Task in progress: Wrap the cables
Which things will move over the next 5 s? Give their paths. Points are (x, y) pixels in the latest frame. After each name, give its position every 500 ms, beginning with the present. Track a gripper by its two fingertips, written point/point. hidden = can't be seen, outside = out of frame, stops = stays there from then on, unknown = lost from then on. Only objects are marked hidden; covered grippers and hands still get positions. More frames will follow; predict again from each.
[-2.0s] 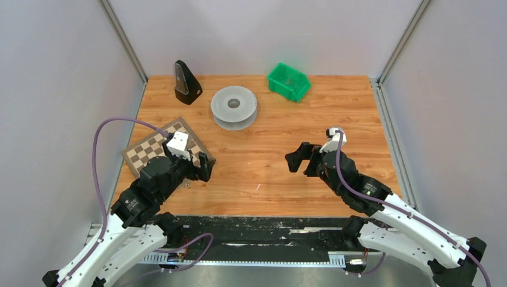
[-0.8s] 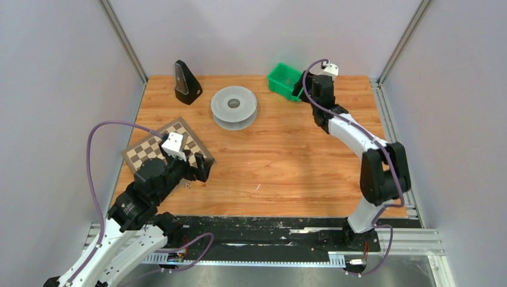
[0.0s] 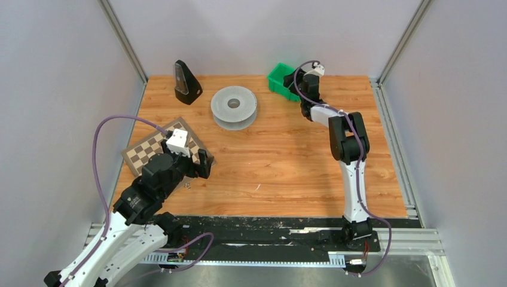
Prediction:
thin red wire: (290, 82) (290, 82) (290, 82) (290, 82) (290, 82) (290, 82) (290, 82) (290, 81) (298, 92) (307, 106) (310, 126)
robot's left gripper: (190, 150)/(212, 156) (190, 150)/(213, 156) (190, 150)/(213, 156) (192, 151)/(214, 157) (193, 152)/(215, 158) (195, 152)/(217, 159) (195, 152)/(217, 159) (195, 153)/(216, 158) (197, 153)/(218, 158) (210, 136)/(226, 133) (211, 124)/(217, 114)
robot's right gripper: (287, 77)/(296, 81) (288, 74)/(293, 77) (296, 73)/(296, 73) (323, 34)/(324, 34) (299, 67)/(306, 71) (289, 75)/(295, 79) (286, 77)/(290, 80) (288, 75)/(288, 75) (298, 56)/(298, 57) (307, 90)/(307, 90) (308, 122)/(309, 122)

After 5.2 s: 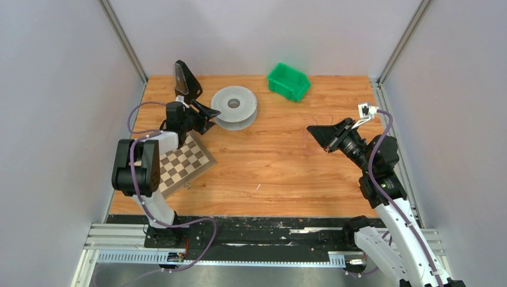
grey spool: (234, 108) (234, 108) (236, 107) (251, 127) (270, 158) (265, 166) (263, 168) stops
thin red wire: (311, 133) (312, 137) (315, 141) (316, 149) (318, 153) (316, 152) (307, 155) (296, 158) (290, 162) (284, 160) (270, 156)
robot's left gripper: (214, 122)/(219, 112) (217, 114)/(221, 106) (220, 107)/(220, 107) (236, 123)/(236, 123) (256, 155)/(256, 155) (243, 163)/(249, 159) (234, 163)/(244, 160) (263, 156)/(271, 162) (279, 152)/(285, 164) (285, 159)/(285, 159) (258, 143)/(258, 143)
robot's right gripper: (308, 126)/(309, 126) (312, 128)/(312, 128) (314, 134)/(315, 134) (317, 142)/(317, 142) (318, 148)/(319, 148) (317, 147)/(317, 147) (305, 147)/(305, 147) (295, 152)/(295, 152) (289, 161)/(290, 161) (291, 160)/(291, 160) (326, 146)/(327, 146)

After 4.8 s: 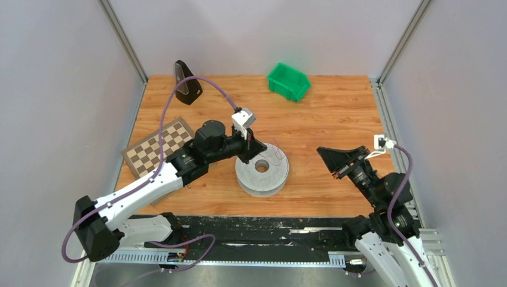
thin red wire: (273, 155) (264, 156) (261, 158) (255, 155) (253, 157) (253, 158) (251, 161) (251, 158) (241, 142) (233, 131) (234, 130)
robot's left gripper: (267, 147)/(267, 147) (256, 142)/(256, 142) (258, 148)/(258, 148) (248, 148)/(248, 148) (245, 147)/(245, 147) (246, 150)/(246, 150) (231, 140)/(231, 140) (232, 135)/(232, 135) (228, 126)/(228, 126) stops
robot's right gripper: (317, 148)/(318, 148) (309, 145)/(314, 145) (280, 160)/(283, 153) (245, 174)/(250, 167) (260, 172)/(266, 159) (252, 165)/(254, 159) (280, 131)/(281, 131) (269, 128)/(277, 124) (249, 152)/(260, 143) (232, 167)/(246, 152) (225, 151)/(237, 141)

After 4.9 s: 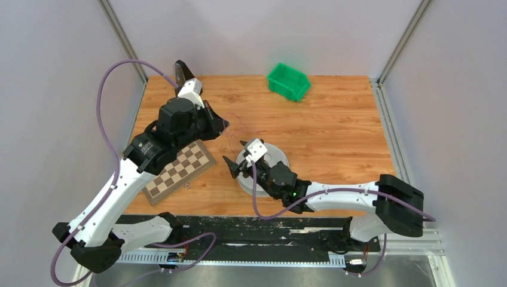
thin red wire: (235, 130) (224, 130) (224, 136) (230, 136) (239, 140) (246, 156) (246, 160) (246, 159) (249, 157) stops
robot's left gripper: (228, 122)/(228, 122) (208, 126)/(208, 126) (208, 135)/(208, 135) (207, 129)/(207, 129) (226, 142)/(226, 142) (231, 147)/(231, 147) (233, 147)/(233, 147) (233, 145)/(233, 145) (237, 149)/(237, 149) stops
robot's right gripper: (224, 156)/(240, 142) (276, 116)/(277, 116) (307, 109)/(308, 109) (300, 115)/(301, 114) (286, 132)/(296, 127) (239, 162)/(246, 146) (245, 151)/(256, 141) (250, 168)/(260, 151) (248, 190)/(246, 171) (249, 189)/(243, 174) (252, 181)/(250, 176)

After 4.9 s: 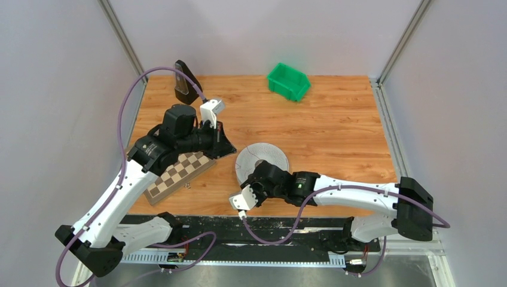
grey spool: (262, 169) (262, 169) (262, 169) (262, 169) (262, 169) (262, 169) (262, 169) (264, 168) (259, 155) (249, 150) (252, 153)
thin red wire: (250, 155) (260, 155) (268, 152) hidden hidden hidden (319, 147) (320, 150) (323, 151) stops
robot's left gripper: (236, 150)/(236, 150) (237, 146)/(237, 146) (246, 100)/(253, 103) (232, 96)/(248, 100) (225, 144)/(240, 146) (233, 153)/(247, 154) (236, 159)/(247, 159) (242, 166)/(248, 165) (250, 147)/(250, 147) (246, 153)/(246, 153) (247, 153)/(251, 157)
robot's right gripper: (252, 182)/(249, 177) (249, 176)/(249, 175) (248, 159)/(248, 158) (346, 87)/(347, 87) (400, 59)/(401, 59) (329, 127)/(330, 127) (315, 142)/(315, 142) stops

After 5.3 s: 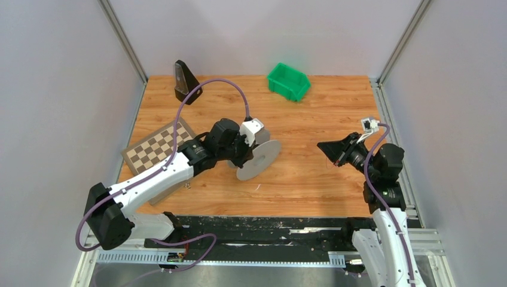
grey spool: (253, 154) (259, 166) (261, 168) (261, 168) (261, 170) (256, 171) (247, 174) (239, 178) (235, 180) (231, 182) (228, 183)
thin red wire: (324, 154) (324, 156) (324, 157) (324, 158) (325, 159) (322, 160) (284, 172) (240, 185) (240, 183) stops
robot's left gripper: (252, 156)/(252, 156) (256, 166)/(256, 166) (257, 164)/(259, 168) (259, 165)/(261, 169) (262, 167)/(264, 171) (261, 162)/(264, 168) (241, 127)/(249, 133) (212, 148)/(222, 153) (220, 159)/(224, 161) stops
robot's right gripper: (318, 143)/(318, 143) (317, 145)/(317, 145) (316, 145)/(316, 145) (316, 146)/(316, 146) (316, 147)/(316, 146) (317, 147)/(317, 146) (274, 164)/(275, 164) (223, 182)/(223, 182) (230, 174)/(230, 173) (237, 172)/(237, 171) (240, 173)/(240, 173)

